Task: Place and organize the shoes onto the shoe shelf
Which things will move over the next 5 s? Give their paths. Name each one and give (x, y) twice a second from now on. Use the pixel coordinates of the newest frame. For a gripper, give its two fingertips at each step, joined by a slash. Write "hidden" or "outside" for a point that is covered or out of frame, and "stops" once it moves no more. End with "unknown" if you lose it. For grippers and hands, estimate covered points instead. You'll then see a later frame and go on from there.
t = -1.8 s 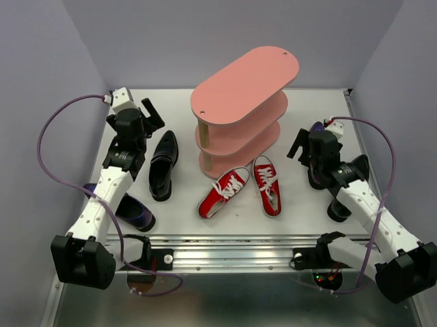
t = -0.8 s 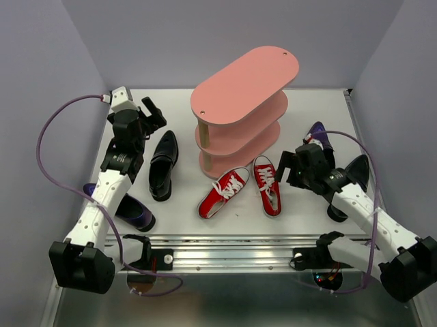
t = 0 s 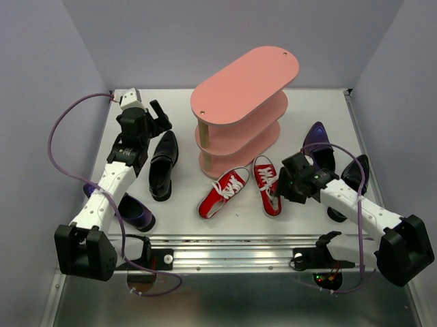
red sneaker: (267, 186) (268, 186) (274, 180) (276, 171) (275, 162) (272, 148) (267, 140) (264, 136) (261, 133) (258, 131) (257, 134)
robot's right gripper: (276, 195)/(290, 199) (280, 199)/(280, 199) (288, 186)/(288, 186) (290, 173)/(290, 173) (287, 162)/(287, 162) (284, 151)/(284, 151) (280, 141)/(280, 141) (276, 141)/(276, 141) (271, 136)/(271, 136) (268, 134)/(270, 134) (264, 133)/(285, 132)

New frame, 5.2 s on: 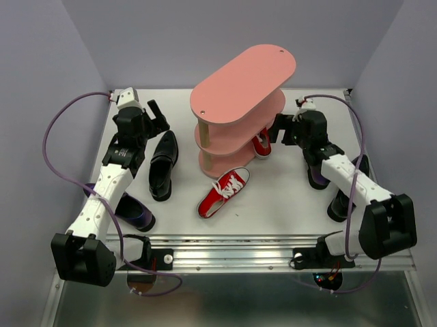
red sneaker: (223, 193) (223, 193) (223, 193) (223, 193) (223, 193) (223, 193) (223, 192) (236, 190) (244, 189) (247, 189) (248, 189)
robot's right gripper: (268, 131)/(289, 131) (253, 159)/(274, 157) (254, 157)/(275, 156) (263, 150)/(284, 152) (255, 164)/(275, 165) (227, 189)/(246, 189) (225, 194)/(232, 194) (244, 190)/(246, 190) (249, 187)/(251, 186) (253, 180)/(272, 173) (251, 192)/(270, 192)

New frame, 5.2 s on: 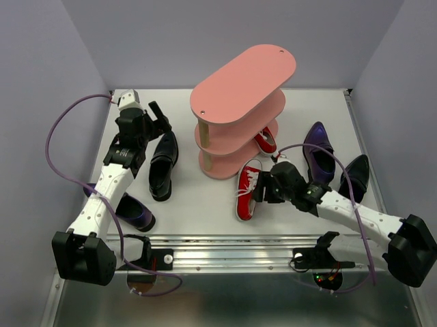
red sneaker: (249, 189) (249, 189) (249, 182) (249, 185) (249, 186) (249, 186) (249, 181) (248, 170) (242, 158) (238, 150) (237, 150)
robot's right gripper: (251, 195)/(264, 195) (256, 195)/(256, 195) (256, 188)/(256, 188) (252, 187)/(262, 182) (259, 187)/(270, 185) (262, 202)/(267, 201) (267, 195)/(267, 195) (267, 179)/(267, 179) (259, 164)/(259, 164) (255, 156)/(255, 156) (249, 153)/(256, 151)

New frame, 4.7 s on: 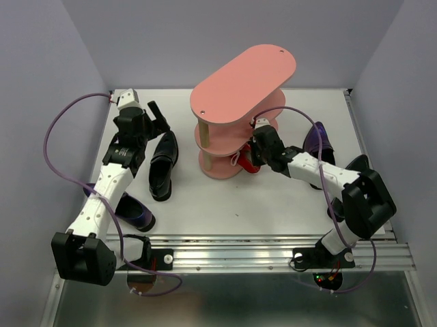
purple loafer: (319, 155) (319, 155) (319, 155) (319, 155) (319, 155) (319, 156) (318, 160) (318, 145) (310, 129) (282, 124) (271, 127)
robot's right gripper: (254, 156)/(254, 156) (247, 150)/(257, 148) (254, 151)/(267, 149) (307, 144)/(328, 152) (309, 155)/(326, 164) (305, 162)/(314, 166) (308, 163)/(308, 163) (311, 148)/(311, 148) (307, 129)/(307, 129) (278, 132)/(279, 132) (271, 132)/(272, 132)

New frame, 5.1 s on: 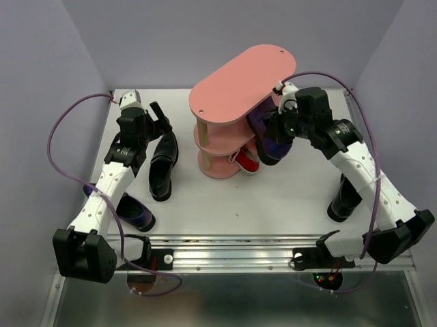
purple loafer: (268, 127) (241, 137) (242, 127) (240, 127) (240, 127) (240, 127) (240, 127) (240, 127) (240, 127) (236, 126) (234, 125)
robot's right gripper: (263, 133)/(263, 133) (243, 142)/(244, 142) (245, 135)/(245, 135) (238, 133)/(243, 127) (235, 133)/(257, 116) (247, 139)/(272, 126) (247, 152)/(271, 140) (242, 148)/(264, 137) (244, 146)/(258, 139) (241, 142)/(253, 133) (239, 139)/(251, 128)

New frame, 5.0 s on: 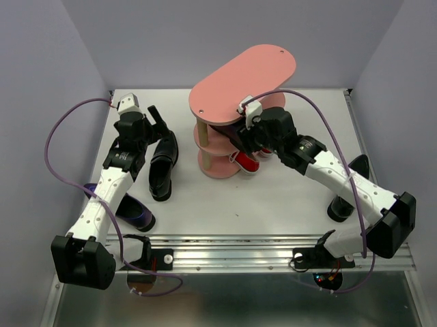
robot's left gripper: (143, 132)/(164, 123) (143, 132)/(164, 123) (144, 133)/(165, 124) (142, 145)/(163, 136) (148, 172)/(166, 162) (159, 173)/(176, 164) (169, 169)/(185, 160) (147, 156)/(161, 142) (135, 190)/(148, 173) (137, 210)/(147, 194) (142, 200)/(146, 193)
robot's right gripper: (239, 139)/(251, 128) (240, 134)/(258, 120) (243, 130)/(264, 116) (247, 133)/(269, 119) (254, 137)/(277, 124) (254, 139)/(277, 127) (254, 139)/(277, 127) (255, 141)/(278, 128) stops

